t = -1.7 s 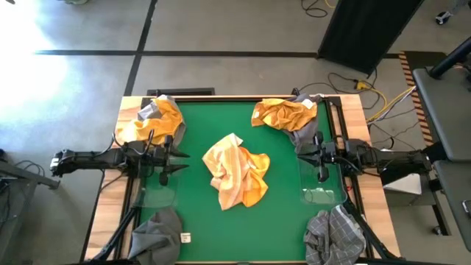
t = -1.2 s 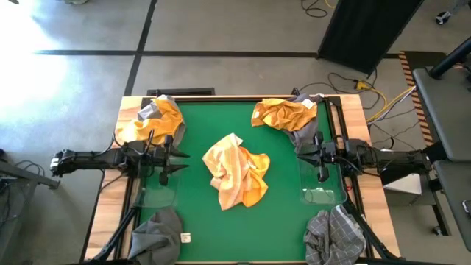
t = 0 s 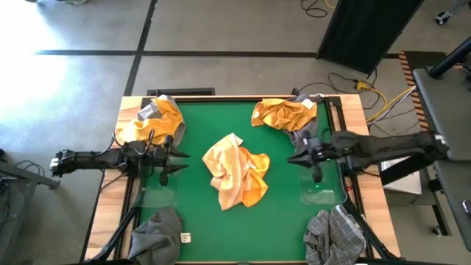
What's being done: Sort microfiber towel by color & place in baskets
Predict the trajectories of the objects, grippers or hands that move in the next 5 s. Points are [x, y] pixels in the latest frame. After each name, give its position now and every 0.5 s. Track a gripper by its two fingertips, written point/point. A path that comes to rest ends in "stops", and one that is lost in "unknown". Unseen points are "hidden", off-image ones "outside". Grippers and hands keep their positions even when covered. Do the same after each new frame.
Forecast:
bright orange towel: [252, 177] [252, 177] [252, 177] [259, 173] [273, 158] [299, 155] [307, 166] [324, 167] [321, 166] [318, 165] [316, 162]
peach striped towel: [228, 170] [228, 170] [229, 170] [235, 170] [243, 170] stops
robot's left gripper: [190, 158]/[189, 166] [190, 158]/[190, 166] [190, 158]/[190, 166] [190, 155]/[190, 163] [188, 147]/[186, 152] [180, 139]/[177, 143] [182, 119]/[182, 124] [185, 103]/[186, 108] [195, 99]/[197, 104] [198, 95]/[201, 101] [191, 98]/[194, 106]
robot's right gripper: [277, 163]/[277, 163] [254, 176]/[257, 165] [259, 186]/[261, 174] [266, 175]/[266, 174] [283, 153]/[284, 153] [313, 156]/[313, 156] [323, 170]/[323, 170] [342, 165]/[342, 164] [341, 163]/[341, 163] [324, 166]/[324, 166] [319, 157]/[320, 157]

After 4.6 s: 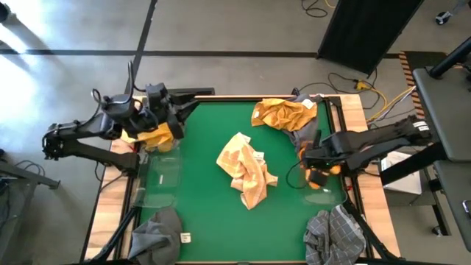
robot's left gripper: [196, 95]/[200, 102] [192, 103]/[194, 111] [192, 117]/[193, 127] [196, 124]/[197, 133] [206, 135]/[206, 143] [212, 152]/[212, 160] [224, 158]/[226, 165] [239, 158]/[241, 165] [247, 163]/[249, 173] [245, 169]/[245, 169] [240, 152]/[240, 152]
robot's right gripper: [320, 164]/[320, 164] [321, 158]/[322, 158] [316, 155]/[325, 154] [315, 153]/[327, 150] [321, 158]/[332, 153] [314, 154]/[324, 149] [312, 141]/[320, 133] [295, 168]/[297, 157] [296, 178]/[300, 166] [285, 182]/[285, 165] [255, 174]/[260, 155]

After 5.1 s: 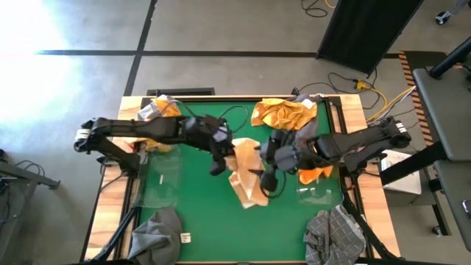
peach striped towel: [247, 171] [261, 166] [275, 160] [289, 155] [310, 169] [314, 177] [319, 182] [319, 183] stops
robot's left gripper: [240, 154]/[240, 154] [238, 158]/[238, 159] [236, 146]/[232, 151] [197, 131]/[198, 140] [205, 126]/[206, 135] [210, 122]/[212, 130] [218, 118]/[220, 126] [215, 125]/[216, 134] [211, 138]/[211, 147] [214, 149]/[212, 159] [214, 149]/[213, 158]
robot's right gripper: [249, 168]/[254, 149] [235, 169]/[234, 148] [234, 149]/[234, 147] [284, 145]/[284, 145] [310, 154]/[310, 154] [321, 177]/[321, 177] [320, 181]/[322, 181] [316, 182]/[328, 181] [315, 174]/[321, 173] [307, 191]/[307, 190] [312, 188]/[321, 186]

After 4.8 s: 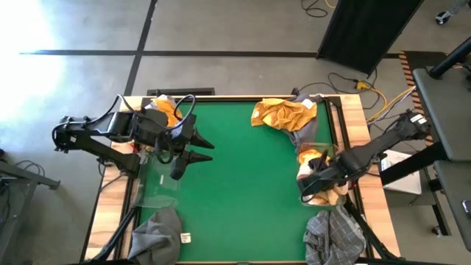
golden yellow towel with white tags: [283, 114] [283, 114] [283, 114] [283, 114] [283, 114] [283, 114] [283, 114] [283, 114] [283, 114] [282, 114] [293, 141]
robot's left gripper: [214, 149]/[213, 158] [214, 149]/[213, 158] [215, 148]/[214, 158] [215, 147]/[214, 157] [214, 149]/[213, 159] [217, 147]/[215, 157] [211, 149]/[210, 158] [209, 151]/[208, 160] [199, 161]/[199, 170] [197, 144]/[199, 153] [199, 130]/[202, 139]
robot's right gripper: [309, 192]/[315, 191] [322, 170]/[332, 168] [309, 194]/[309, 194] [320, 197]/[326, 193] [335, 193]/[345, 191] [319, 198]/[325, 198] [326, 201]/[339, 199] [296, 156]/[308, 157] [278, 120]/[289, 118] [275, 114]/[278, 113] [271, 117]/[271, 117]

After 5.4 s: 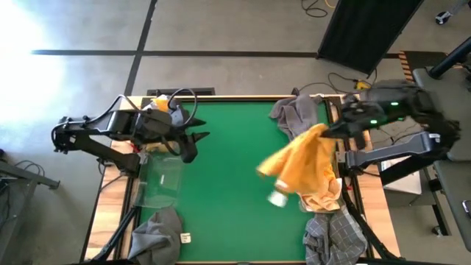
bright orange towel: hidden hidden hidden [315, 170] [314, 170] [311, 171] [302, 173] stops
peach striped towel: [317, 189] [317, 189] [317, 189] [317, 189] [315, 190] [311, 191] stops
golden yellow towel with white tags: [302, 163] [309, 168] [317, 173] [321, 176] [319, 177] [316, 180] [308, 182] [308, 183] [310, 183] stops
clear plastic basket: [319, 182] [319, 182] [319, 182] [318, 182] [317, 182] [314, 183] [308, 185] stops
robot's left gripper: [207, 123]/[210, 132] [214, 123]/[217, 132] [217, 116]/[221, 124] [235, 121]/[239, 130] [233, 119]/[236, 128] [229, 120]/[232, 129] [219, 118]/[222, 128] [216, 122]/[219, 131] stops
robot's right gripper: [319, 135]/[319, 135] [333, 126]/[333, 126] [328, 160]/[328, 160] [325, 190]/[325, 190] [315, 201]/[315, 201] [302, 211]/[305, 204] [312, 206]/[313, 190] [320, 195]/[319, 176] [306, 199]/[306, 182] [316, 197]/[319, 179] [333, 187]/[339, 170]

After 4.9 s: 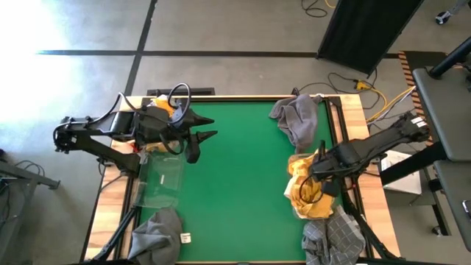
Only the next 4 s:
bright orange towel: [306, 173] [306, 173] [309, 172] [312, 171] [314, 171] [317, 170] [318, 170] [315, 170] [313, 171]
peach striped towel: [310, 194] [310, 194] [315, 193] stops
golden yellow towel with white tags: [311, 185] [311, 185] [314, 187] [317, 187] stops
clear plastic basket: [311, 186] [311, 186] [314, 186] [317, 185] [318, 185] [320, 184] [321, 184] [319, 184] [317, 185]
robot's right gripper: [330, 185]/[336, 168] [319, 193]/[323, 176] [310, 197]/[312, 181] [319, 192]/[322, 174] [301, 184]/[316, 177] [305, 183]/[321, 177] [321, 167]/[339, 164] [301, 177]/[317, 175] [305, 169]/[322, 164]

